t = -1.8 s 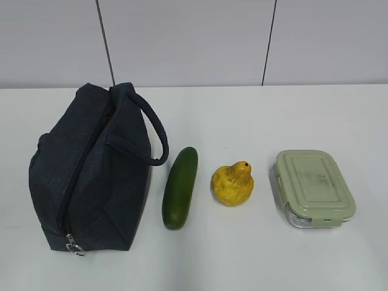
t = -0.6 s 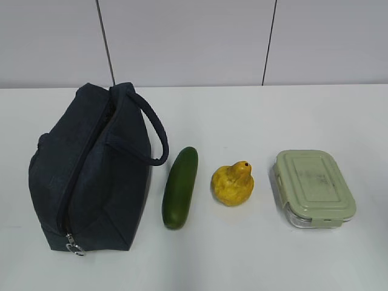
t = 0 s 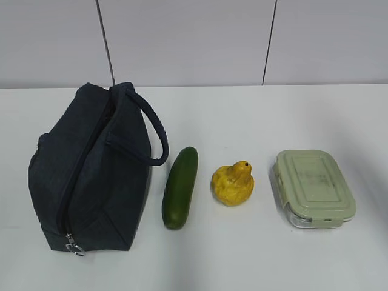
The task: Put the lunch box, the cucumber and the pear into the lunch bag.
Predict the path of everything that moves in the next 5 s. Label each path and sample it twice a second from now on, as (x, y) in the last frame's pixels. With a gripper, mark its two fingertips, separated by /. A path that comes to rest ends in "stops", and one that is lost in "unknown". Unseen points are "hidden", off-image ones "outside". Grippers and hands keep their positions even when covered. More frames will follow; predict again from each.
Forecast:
robot's right gripper: outside (345, 112)/(372, 117) (353, 126)/(374, 134) (345, 166)/(372, 174) (346, 168)/(365, 179) (345, 162)/(362, 174) (335, 140)/(350, 157) (338, 148)/(354, 163) (340, 163)/(357, 178) (338, 174)/(354, 189) (335, 178)/(350, 193)

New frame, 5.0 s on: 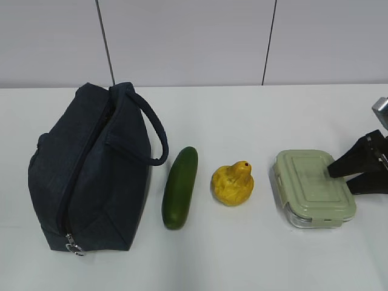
robot's right gripper: (334, 175)/(350, 190) (337, 173)/(353, 187) (329, 175)/(345, 188) (326, 182)/(341, 196) (327, 178)/(340, 191) (327, 179)/(340, 191) (329, 183)/(342, 193) (327, 184)/(339, 194) (327, 183)/(336, 192) stops

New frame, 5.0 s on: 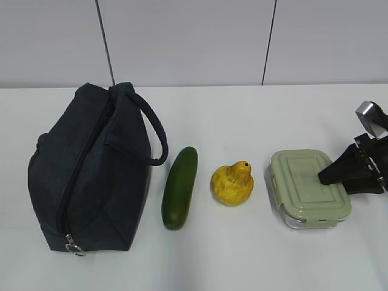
dark blue lunch bag: (93, 170) (93, 170) (93, 170) (93, 170) (94, 170) (99, 170) (109, 169) (118, 169) (128, 167) (138, 165) (142, 162)
green-lidded lunch box: (309, 189) (309, 189) (309, 189) (309, 189) (309, 189) (309, 188) (310, 187) (310, 185) (311, 184) (311, 182) (313, 166)
robot's left gripper: outside outside outside (16, 143)/(34, 139) (32, 161)/(46, 159) (47, 166)/(51, 167) (70, 149)/(70, 149) (99, 161)/(99, 161) (121, 156)/(121, 156) (127, 154)/(127, 154) (125, 146)/(125, 146)
robot's right gripper: (327, 183)/(336, 192) (327, 183)/(336, 192) (327, 183)/(336, 192) (327, 183)/(336, 192) (327, 183)/(336, 192) (327, 183)/(336, 192) (327, 182)/(336, 191) (326, 182)/(336, 191) (328, 174)/(337, 183) (328, 174)/(337, 183) (329, 168)/(338, 177)

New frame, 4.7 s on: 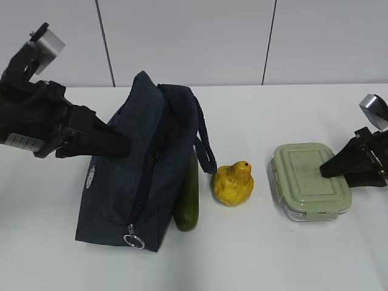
dark blue lunch bag: (141, 164) (142, 162) (142, 160) (142, 159) (142, 157) (140, 158) (146, 155) (146, 157) (142, 159) (136, 159) (134, 159)
green-lidded lunch box: (311, 181) (314, 157) (317, 132) (320, 106) (288, 79) (236, 68) (216, 57) (191, 77) (198, 108) (215, 137) (219, 146)
robot's left gripper: (126, 149)/(126, 149) (125, 144)/(125, 144) (125, 144)/(125, 144) (125, 142)/(125, 142) (126, 142)/(126, 142) (127, 145)/(127, 145) (133, 138)/(133, 138) (134, 139)/(134, 139) (136, 133)/(136, 133) (135, 129)/(136, 129) (136, 128)/(136, 128)
robot's right gripper: (328, 174)/(337, 183) (330, 161)/(340, 170) (334, 134)/(344, 143) (338, 98)/(348, 109) (307, 73)/(317, 83) (253, 58)/(263, 67) (242, 44)/(251, 56) (211, 67)/(221, 78) (217, 99)/(228, 105) (230, 127)/(241, 129) (234, 132)/(245, 135)

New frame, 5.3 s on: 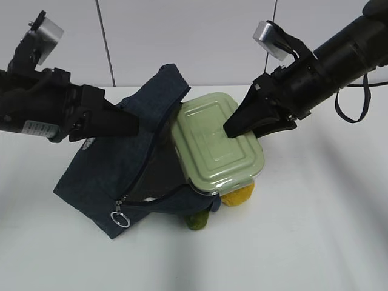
dark blue lunch bag: (134, 158) (135, 158) (139, 158) (142, 159) (142, 160) (142, 161) (141, 166) (135, 164) (133, 165) stops
green-lidded lunch box: (216, 144) (197, 142) (172, 148) (149, 155) (145, 155) (146, 161) (145, 166) (142, 167) stops
robot's left gripper: (136, 127)/(136, 127) (138, 123)/(138, 123) (144, 126)/(144, 126) (146, 124)/(146, 124) (146, 124)/(146, 124) (145, 129)/(145, 129) (139, 149)/(139, 149) (121, 141)/(121, 141) (114, 142)/(114, 142) stops
robot's right gripper: (231, 129)/(242, 133) (210, 126)/(224, 130) (179, 132)/(194, 138) (164, 140)/(179, 145) (157, 138)/(176, 144) (152, 127)/(173, 132) (207, 125)/(222, 119) (229, 122)/(243, 115) (239, 153)/(254, 146) (239, 171)/(259, 162) (240, 175)/(260, 166)

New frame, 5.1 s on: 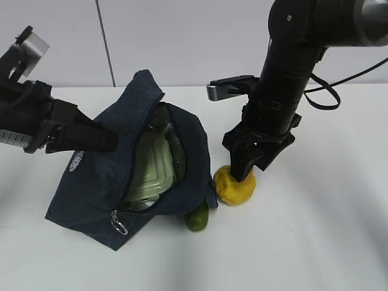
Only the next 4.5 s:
dark blue lunch bag: (132, 165) (132, 165) (132, 165) (132, 165) (132, 165) (132, 165) (133, 165) (133, 166) (133, 167) (123, 163)
yellow pear: (234, 184) (233, 185) (232, 185) (232, 172) (233, 155) (222, 128) (183, 123) (153, 130) (152, 160) (136, 156)
robot's left gripper: (113, 144)/(113, 144) (113, 144)/(113, 144) (113, 144)/(113, 144) (113, 144)/(113, 144) (113, 144)/(113, 144) (114, 147)/(114, 147) (118, 145)/(118, 145) (119, 146)/(119, 146) (117, 146)/(117, 146) (83, 144)/(83, 144)
robot's right gripper: (238, 175)/(258, 166) (233, 177)/(252, 168) (237, 177)/(247, 172) (238, 176)/(247, 172) (244, 161)/(253, 157) (239, 114)/(249, 109) (194, 105)/(203, 103) (166, 113)/(175, 113) (181, 127)/(198, 123) (214, 128)/(227, 123)

